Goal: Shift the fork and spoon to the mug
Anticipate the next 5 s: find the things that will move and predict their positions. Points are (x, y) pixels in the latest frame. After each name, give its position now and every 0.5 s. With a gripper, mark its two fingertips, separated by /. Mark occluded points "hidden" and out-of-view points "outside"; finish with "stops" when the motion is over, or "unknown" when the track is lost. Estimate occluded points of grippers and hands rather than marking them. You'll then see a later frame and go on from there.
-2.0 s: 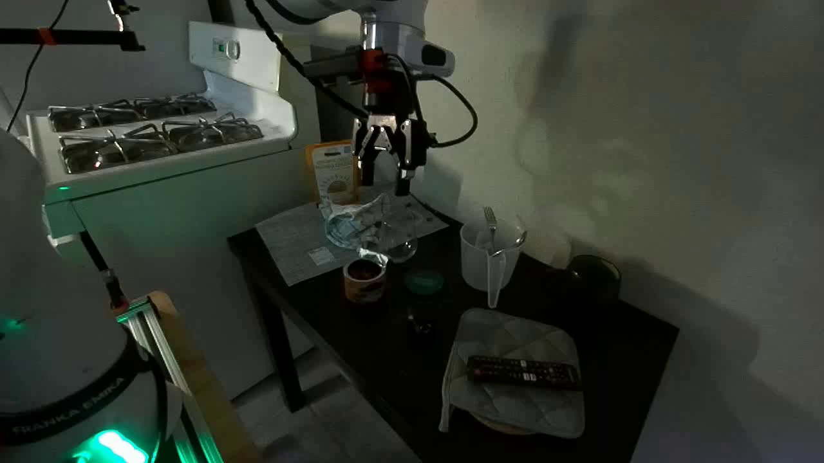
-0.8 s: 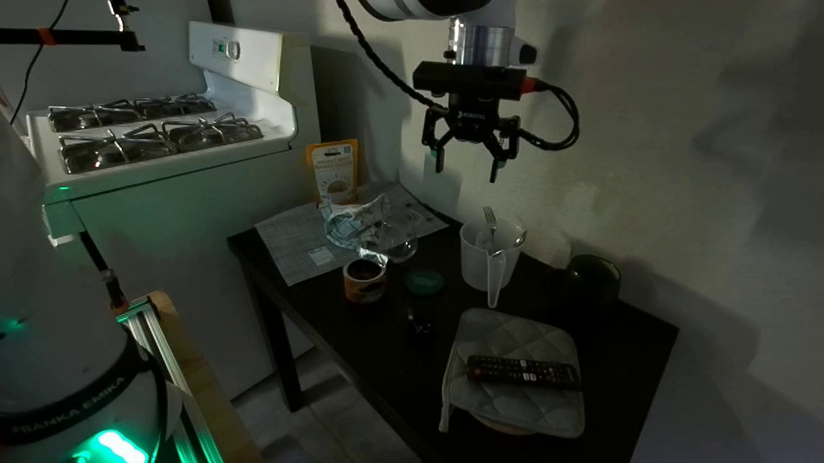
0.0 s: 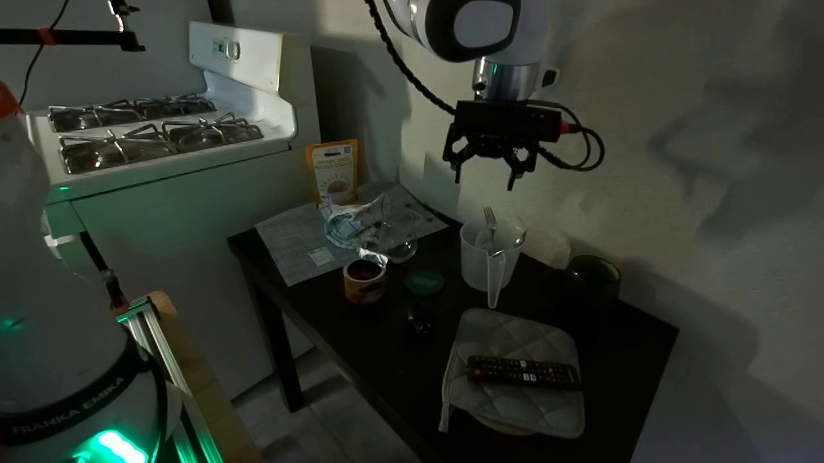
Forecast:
metal fork: (492, 242) (492, 242) (492, 242) (492, 242) (492, 242) (492, 242) (491, 243) (491, 244) (492, 237) (518, 212) (560, 178)
gripper: (508, 188)/(460, 183) (511, 220)/(466, 212) (518, 228)/(473, 220) (517, 233)/(482, 232) (508, 230)/(479, 232) (506, 242)/(489, 244) (501, 247)/(486, 249) (492, 245)/(487, 245) (496, 239)/(493, 239) (484, 195)/(480, 196) (545, 141)/(540, 141)

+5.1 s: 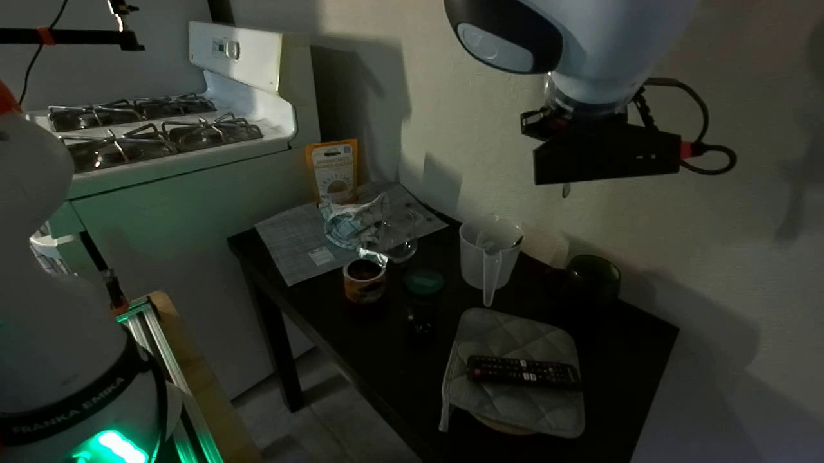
metal fork: (572, 168) hidden hidden hidden hidden hidden hidden (591, 260) stops
gripper: (563, 143)/(558, 144) (601, 193)/(596, 192) (614, 216)/(610, 216) (610, 227)/(605, 226) (611, 243)/(607, 241) (596, 263)/(592, 261) (613, 258)/(587, 247) (589, 231)/(537, 214) (556, 248)/(503, 225) (537, 228)/(492, 210) (536, 243)/(504, 231)

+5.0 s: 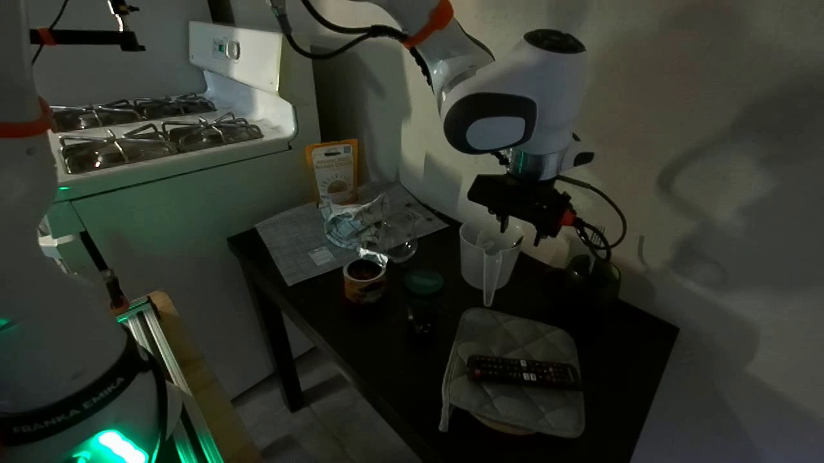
metal spoon: (501, 251) (501, 251) (501, 251) (500, 238) (509, 216) (562, 201) (584, 244) (532, 230) (556, 215) (595, 205) (606, 221)
gripper: (536, 243)/(504, 231) (531, 240)/(515, 235) (529, 242)/(518, 239) (523, 232)/(521, 232) (525, 199)/(523, 199) (620, 135)/(616, 135) (619, 209)/(616, 210) (551, 196)/(549, 197) (547, 183)/(545, 184) (608, 155)/(606, 157) (613, 176)/(611, 177)

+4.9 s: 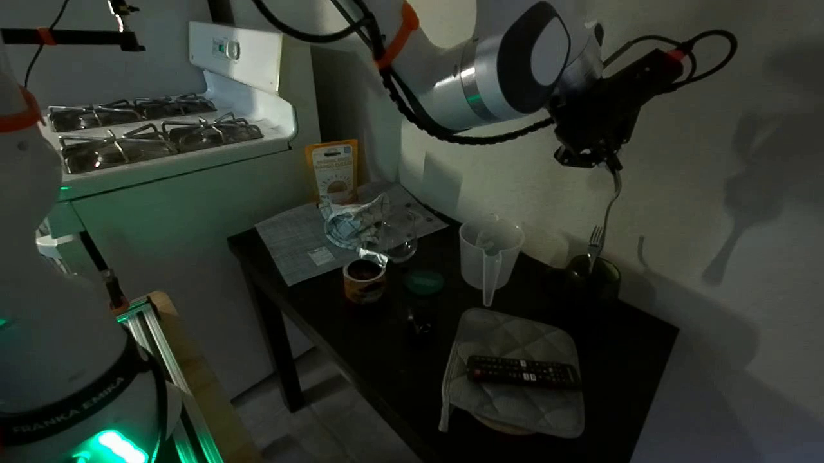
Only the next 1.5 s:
metal spoon: (608, 215) (600, 238) (599, 259) (604, 269)
gripper: (616, 168)/(614, 169) (608, 196)/(606, 198) (604, 226)/(599, 228) (608, 175)/(577, 194)

